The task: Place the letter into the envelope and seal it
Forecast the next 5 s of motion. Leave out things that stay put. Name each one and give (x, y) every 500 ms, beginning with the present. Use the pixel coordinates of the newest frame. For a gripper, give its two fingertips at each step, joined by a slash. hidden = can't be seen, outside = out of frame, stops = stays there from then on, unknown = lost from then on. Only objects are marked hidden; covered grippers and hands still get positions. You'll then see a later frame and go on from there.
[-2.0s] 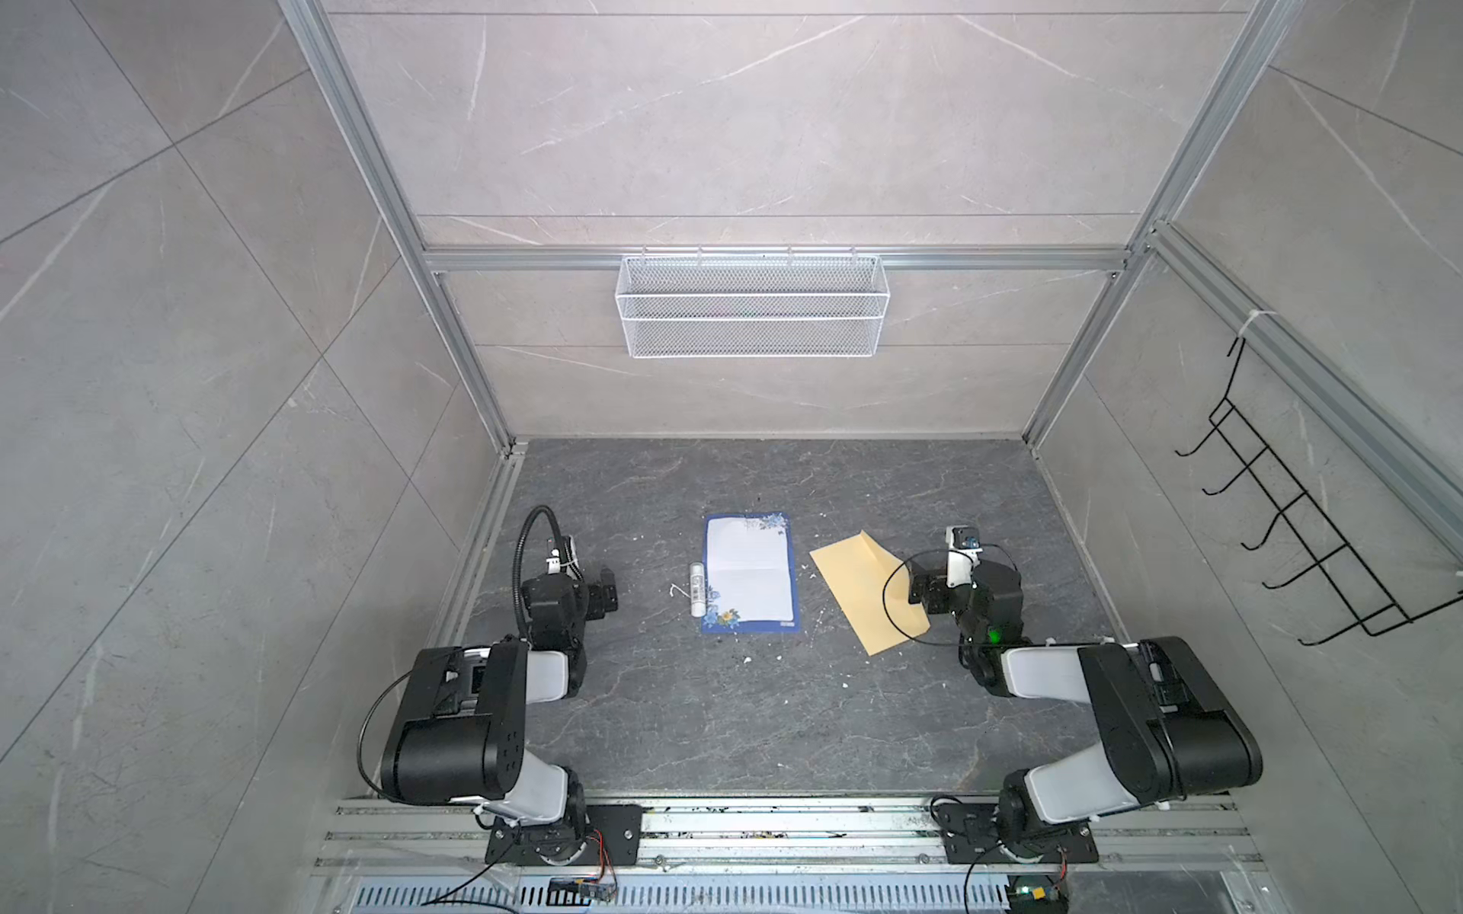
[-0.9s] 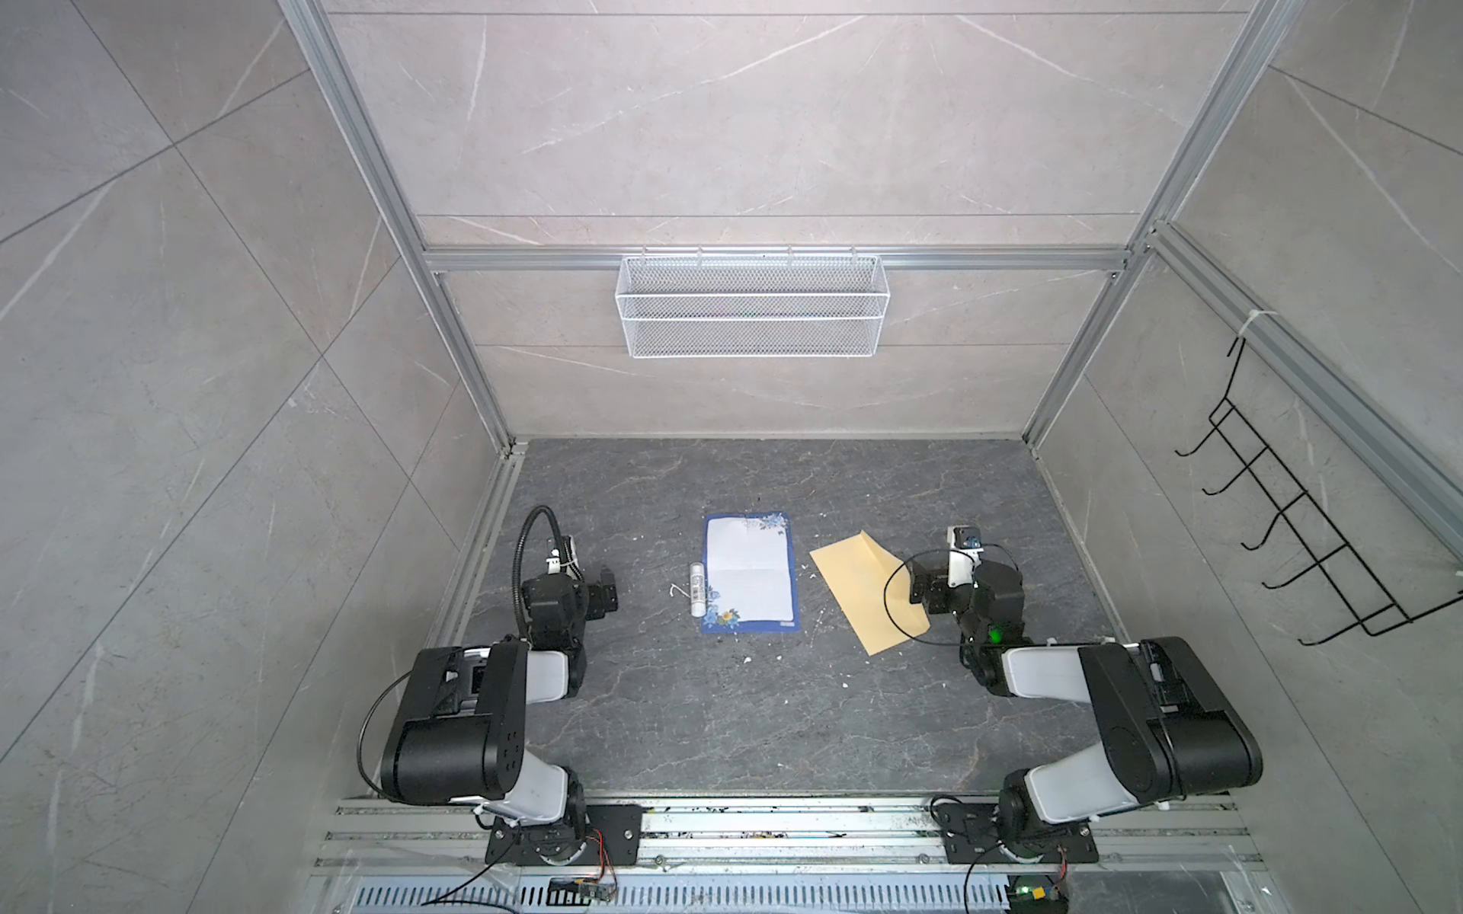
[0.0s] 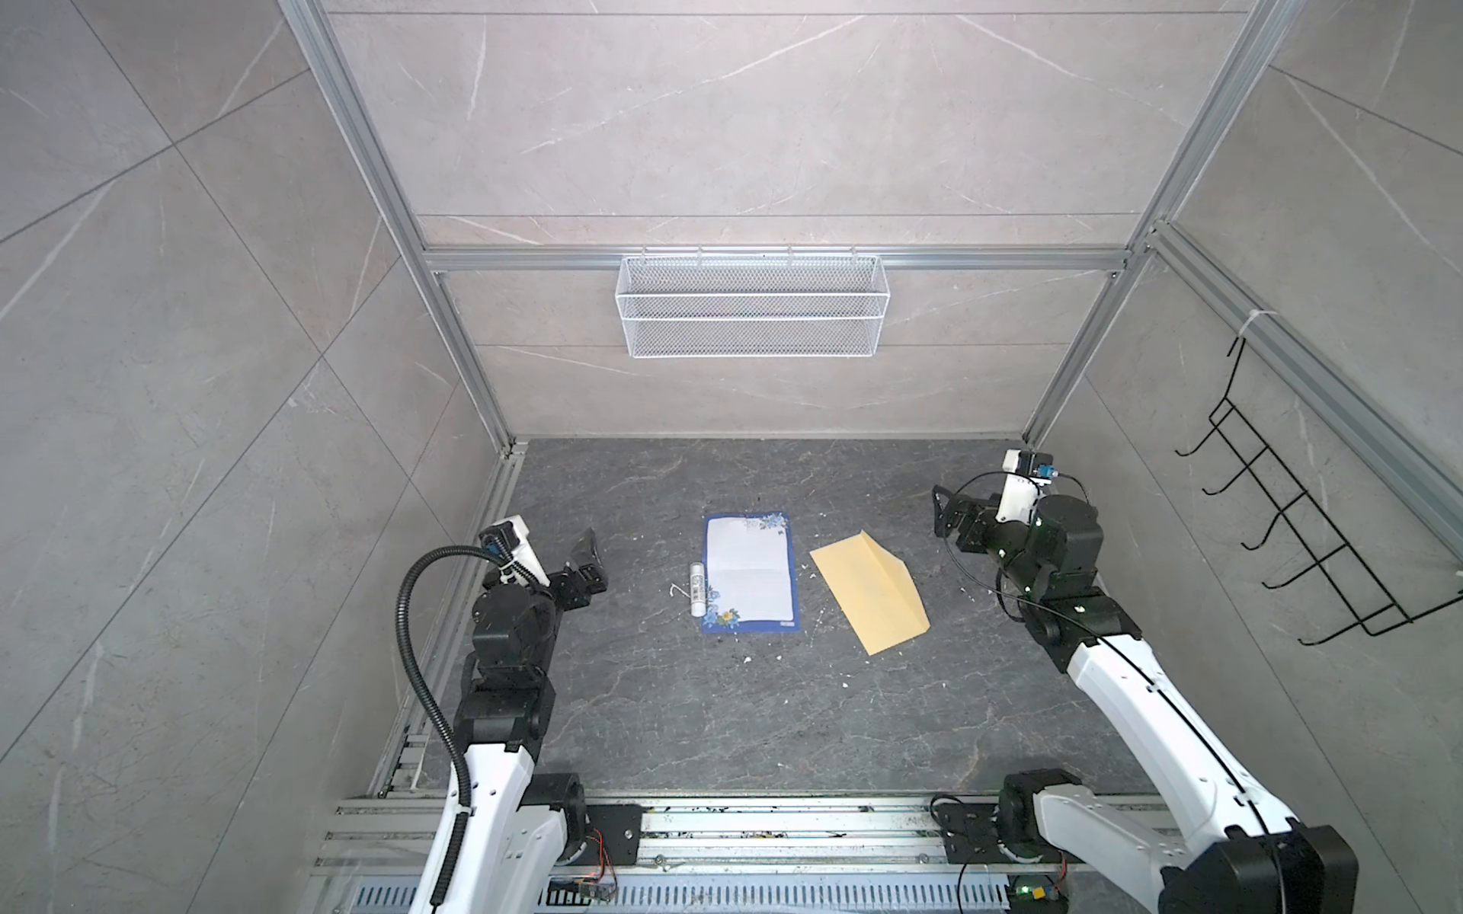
robot's left gripper: (531, 550)/(591, 534) (679, 564)/(731, 569) (711, 574)/(760, 574) (696, 555)/(744, 548) (695, 520)/(733, 508) (703, 523)/(736, 511) (707, 528)/(736, 518) (714, 526)/(738, 517) (724, 527)/(741, 520) (733, 524)/(736, 523) (737, 498)/(739, 498)
robot's right gripper: (935, 489)/(990, 496) (850, 544)/(891, 549) (800, 558)/(843, 564) (769, 537)/(809, 547) (760, 503)/(799, 514) (765, 517)/(799, 527) (765, 524)/(797, 535) (767, 517)/(796, 532) (766, 514)/(790, 530) (770, 511)/(794, 527) (784, 479)/(821, 484)

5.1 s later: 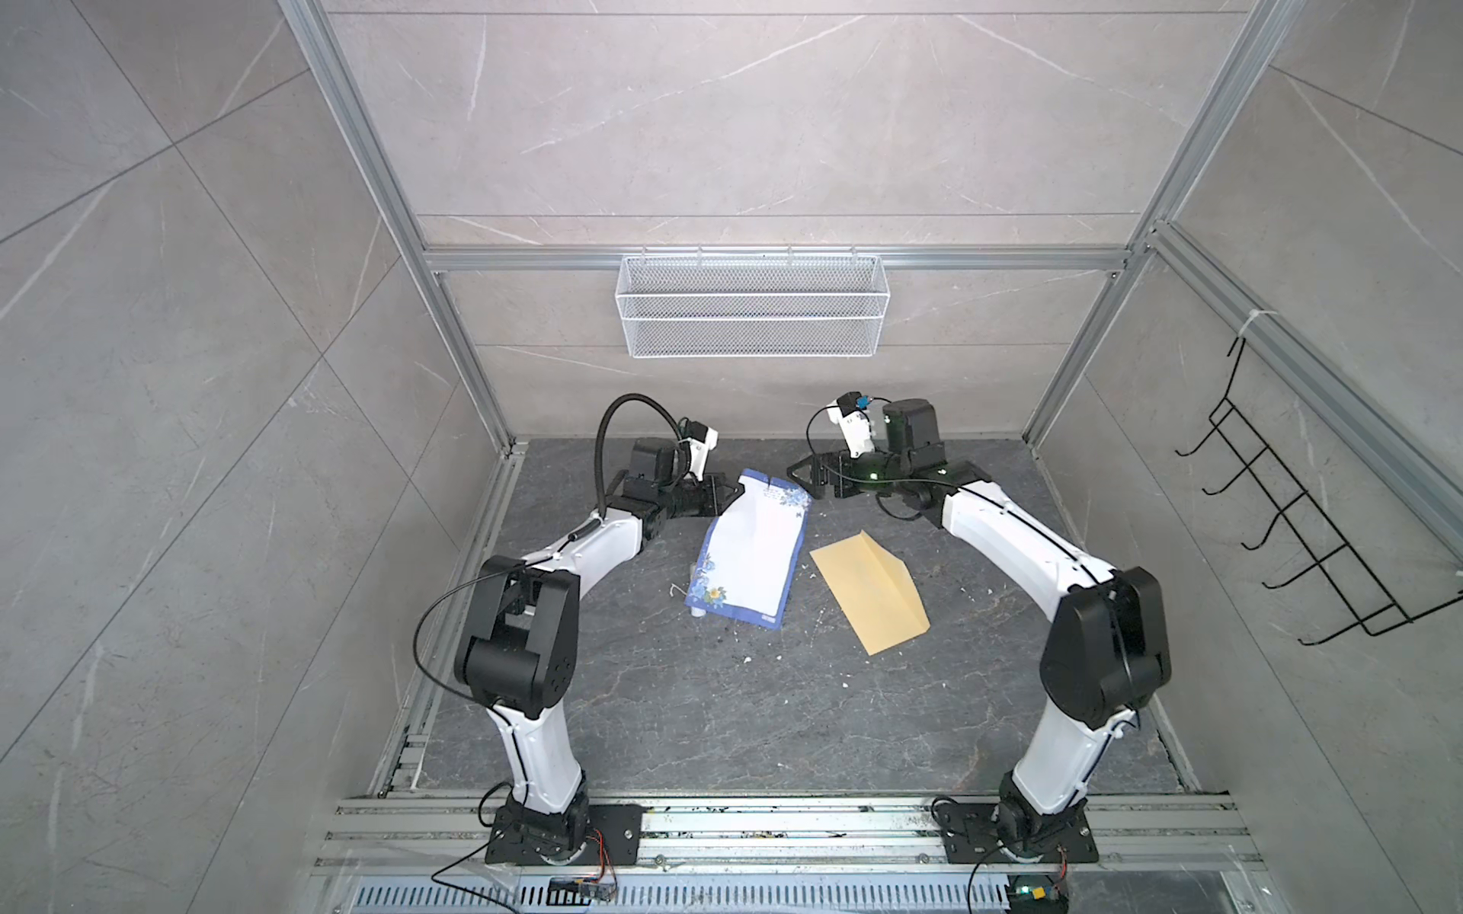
white letter with blue border: (750, 551) (770, 567) (776, 567) (783, 552) (790, 542) (783, 577) (778, 575) (767, 585) (755, 597) (759, 622) (767, 631)
robot's left gripper: (743, 491)/(745, 491) (771, 503)/(773, 503) (775, 501)/(776, 502) (771, 501)/(781, 508) (729, 517)/(765, 551) (740, 540)/(758, 561) (754, 565)/(763, 578) (751, 574)/(752, 575) (738, 583)/(739, 584) (753, 605)/(754, 607) (761, 618)/(761, 620)
robot's right gripper: (788, 473)/(825, 465) (792, 509)/(815, 476) (790, 507)/(798, 485) (791, 505)/(791, 504) (802, 519)/(802, 516) (810, 552)/(810, 549) (810, 553)/(810, 550) (805, 580)/(804, 558) (816, 640)/(812, 577) (780, 629)/(779, 579) (776, 624)/(774, 577)

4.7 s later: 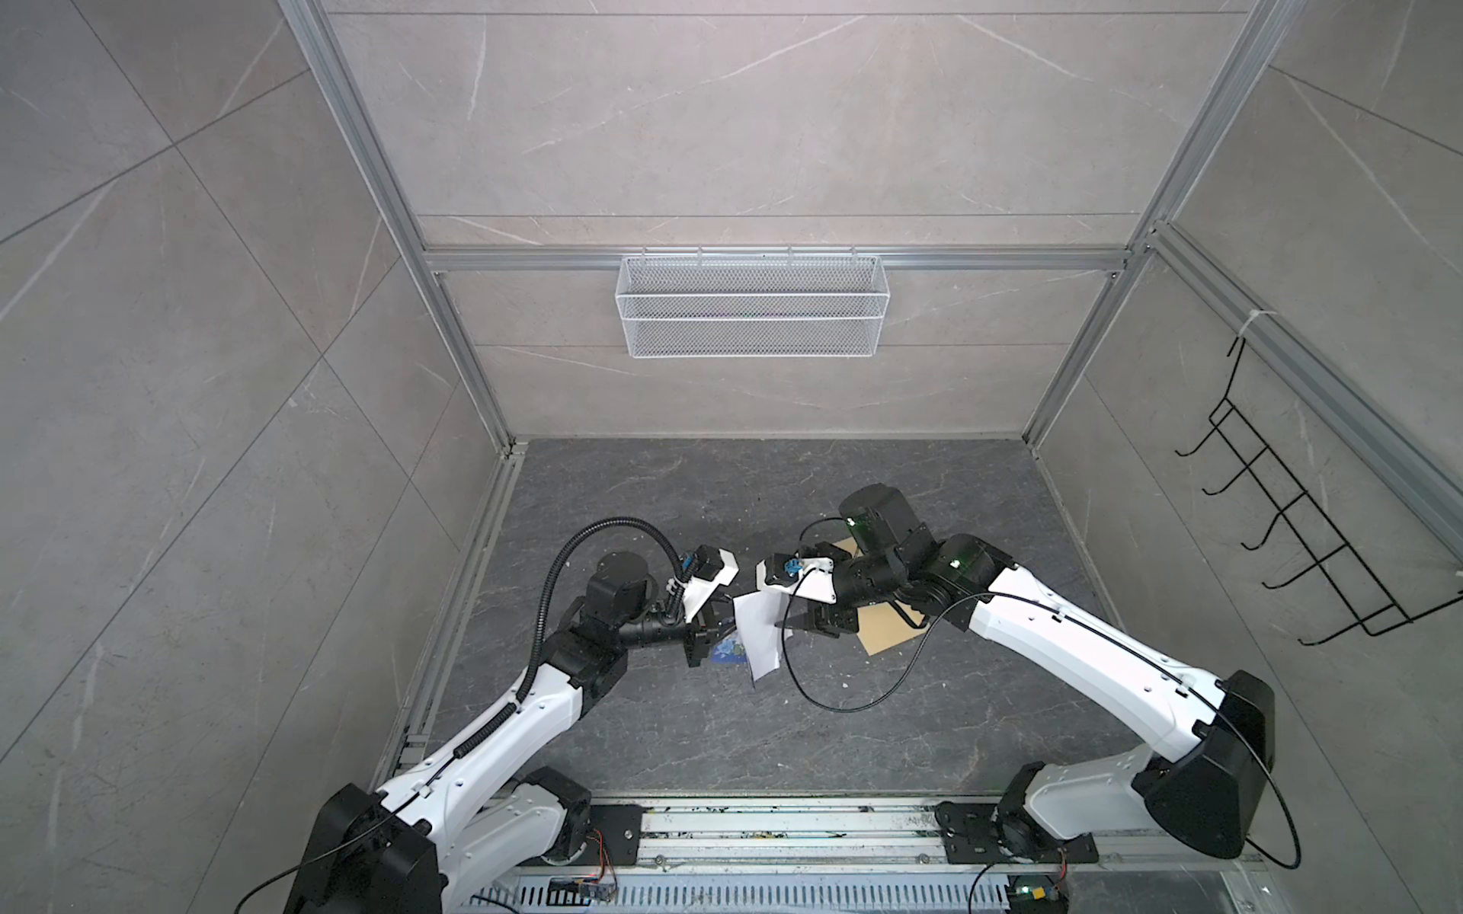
white letter with blue border: (759, 631) (772, 632) (784, 633) (789, 625) (789, 615) (786, 603) (785, 585) (784, 568) (779, 571) (777, 581) (786, 605)
robot's left gripper: (758, 612)/(759, 614) (761, 620)/(761, 622) (746, 597)/(758, 627) (741, 591)/(759, 639) (746, 612)/(752, 625) (750, 631)/(751, 633) (750, 609)/(751, 611) (754, 590)/(755, 591) (764, 596)/(765, 598) (760, 594)/(766, 603) (734, 578)/(761, 621)
robot's right gripper: (777, 625)/(776, 580) (776, 618)/(774, 592) (780, 610)/(780, 607) (794, 611)/(794, 608) (800, 615)/(800, 612) (793, 610)/(797, 582) (812, 568)/(852, 515) (796, 577)/(832, 546) (775, 579)/(789, 565) (775, 585)/(777, 583) (789, 605)/(789, 603)

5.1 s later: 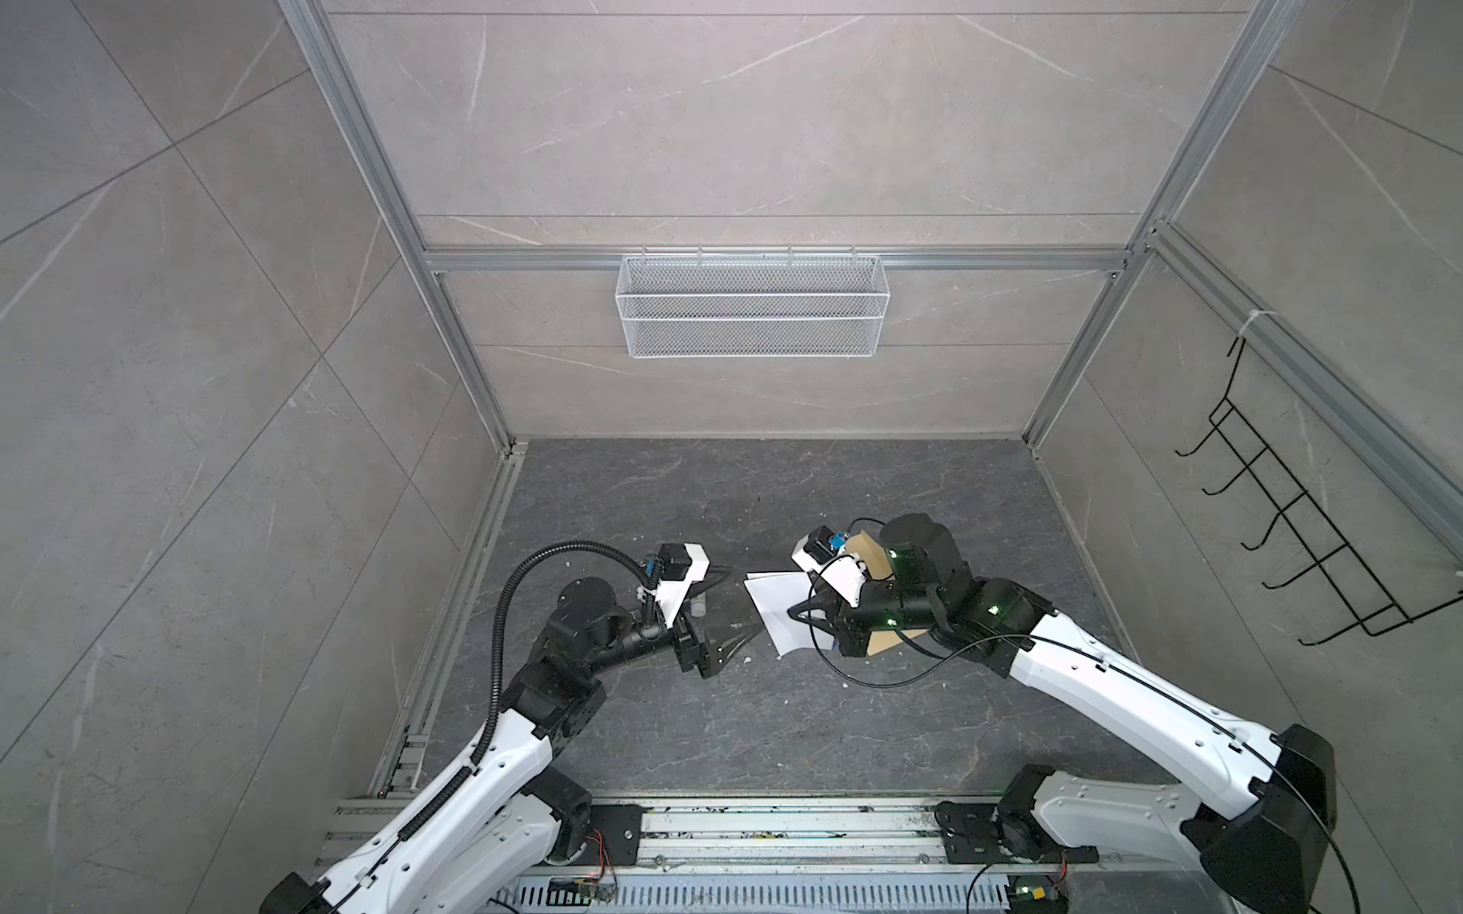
white letter with blue border: (789, 610) (786, 642) (784, 624) (782, 607) (778, 559) (775, 523) (775, 519) (770, 526) (765, 566) (775, 611) (775, 619)
robot's left gripper: (734, 573)/(762, 625) (762, 580)/(777, 628) (782, 610)/(783, 617) (776, 592)/(777, 594) (743, 527)/(745, 528) (743, 507)/(744, 507) (742, 504)/(743, 504) (742, 509)/(746, 510) (700, 525)/(741, 577) (752, 566)/(770, 609) (776, 588)/(778, 593)
robot's right gripper: (790, 613)/(790, 611) (787, 644)/(787, 642) (785, 649)/(785, 647) (789, 614)/(805, 589) (796, 576)/(831, 564) (807, 538)/(817, 548) (797, 523)/(793, 529) (794, 526)/(794, 527) (783, 556)/(783, 554) (791, 610)/(792, 608) (791, 613)/(791, 610)

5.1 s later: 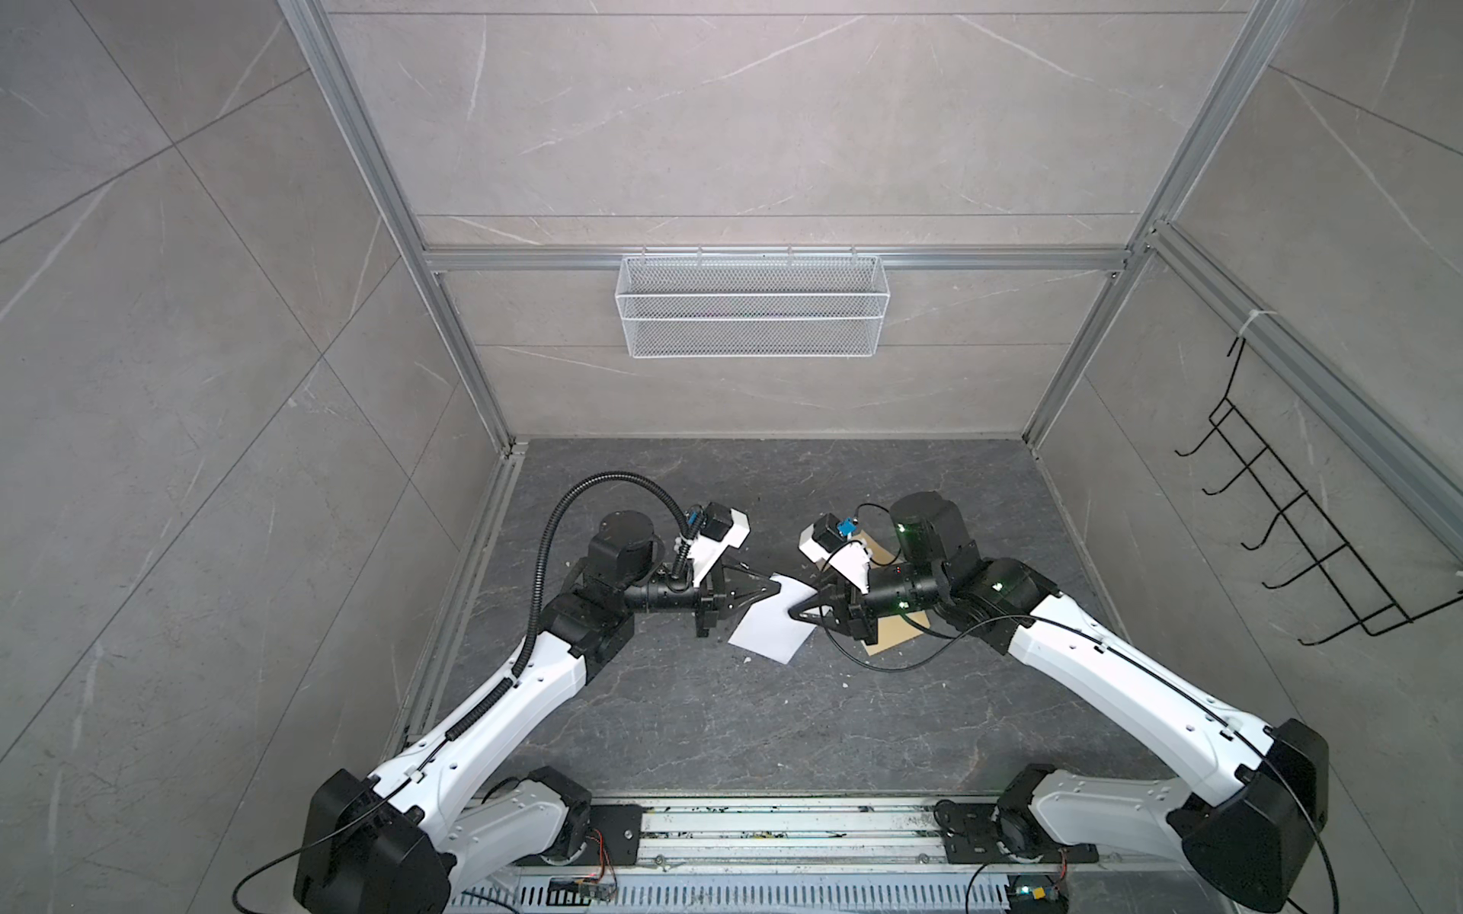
white letter with blue border: (775, 619) (765, 613) (756, 607) (751, 602) (756, 597) (760, 594) (766, 589) (772, 575) (794, 560) (800, 553) (805, 556)
tan envelope: (871, 592) (871, 592) (871, 592) (859, 591) (830, 589) (804, 588) stops
robot's left gripper: (777, 585)/(778, 588) (748, 574)/(749, 575) (744, 574)/(745, 575) (742, 574)/(744, 575) (741, 572)/(742, 573) (745, 563)/(747, 563) (749, 560)/(750, 560) (752, 544)/(753, 544) (778, 525)/(779, 525) stops
robot's right gripper: (790, 614)/(792, 603) (850, 541)/(889, 527) (870, 552)/(899, 543) (886, 561)/(896, 558) (865, 570)/(867, 570) (834, 561)/(836, 562) (825, 571)/(829, 574) (835, 535)/(856, 540) (822, 545)/(829, 539) (798, 563)/(802, 560) (797, 562)/(798, 562)

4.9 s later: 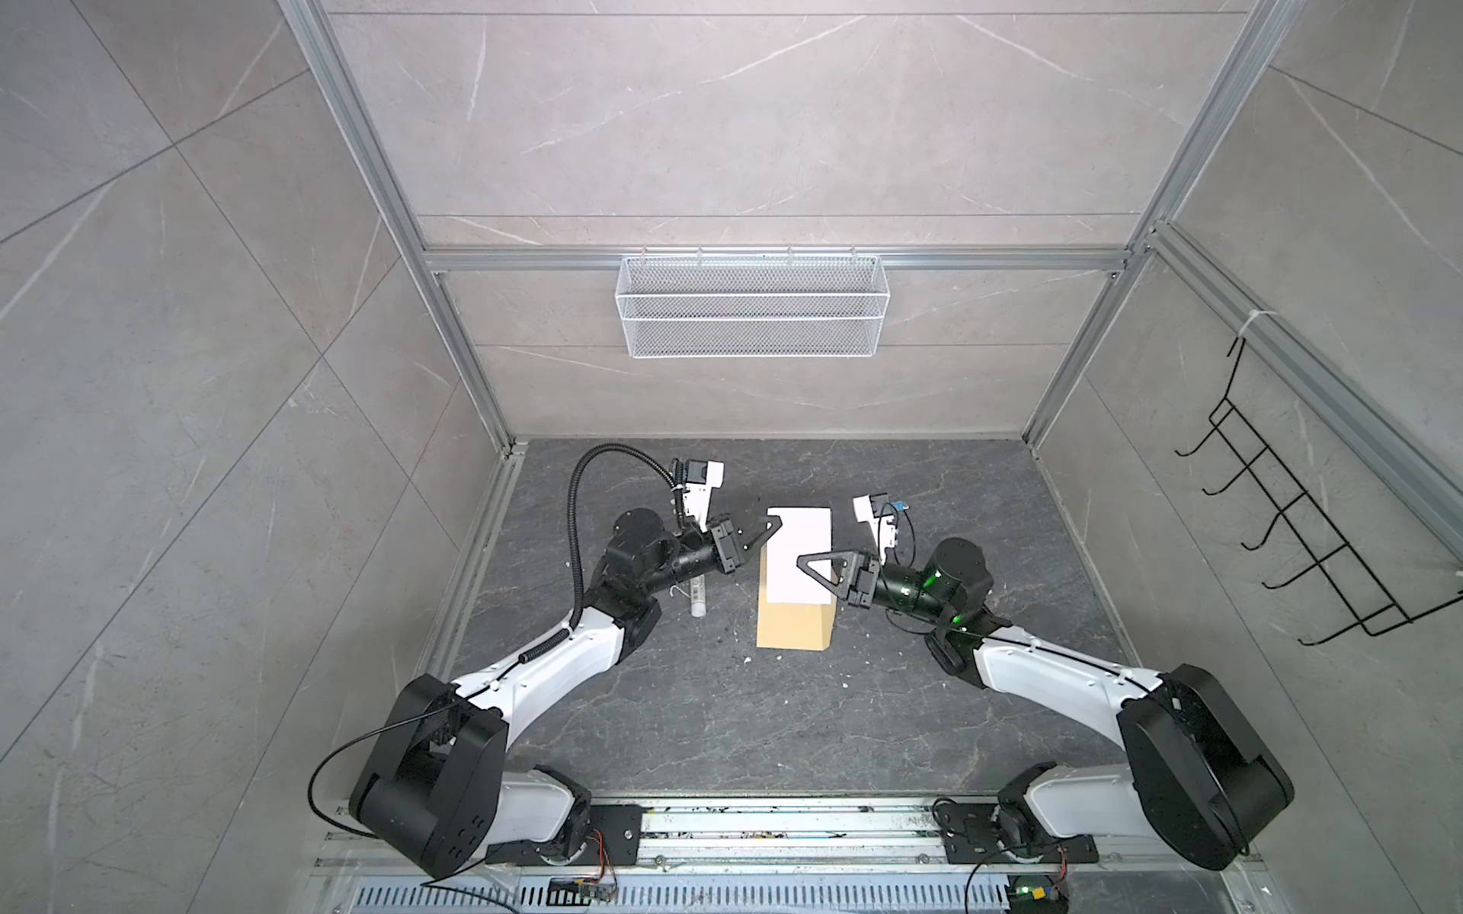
white letter with blue border: (798, 555) (834, 560) (852, 559) (851, 560) (845, 564) (841, 568) (836, 572) (829, 575) (820, 579) (812, 585) (809, 587)
robot's left gripper: (780, 523)/(781, 523) (758, 578)/(783, 577) (767, 624)/(790, 620) (771, 624)/(783, 622) (774, 622)/(785, 621) (777, 621)/(786, 619) (777, 620)/(787, 619) (777, 620)/(787, 619) (779, 621)/(788, 619) (779, 620)/(789, 618) (772, 593)/(798, 591)
robot's right gripper: (798, 560)/(798, 560) (831, 556)/(832, 556) (846, 561)/(847, 561) (842, 558)/(844, 558) (841, 564)/(843, 564) (835, 568)/(837, 569) (828, 574)/(829, 575) (821, 581)/(823, 582) (818, 586)/(820, 587) (805, 588)/(816, 591) (808, 572)/(842, 573)

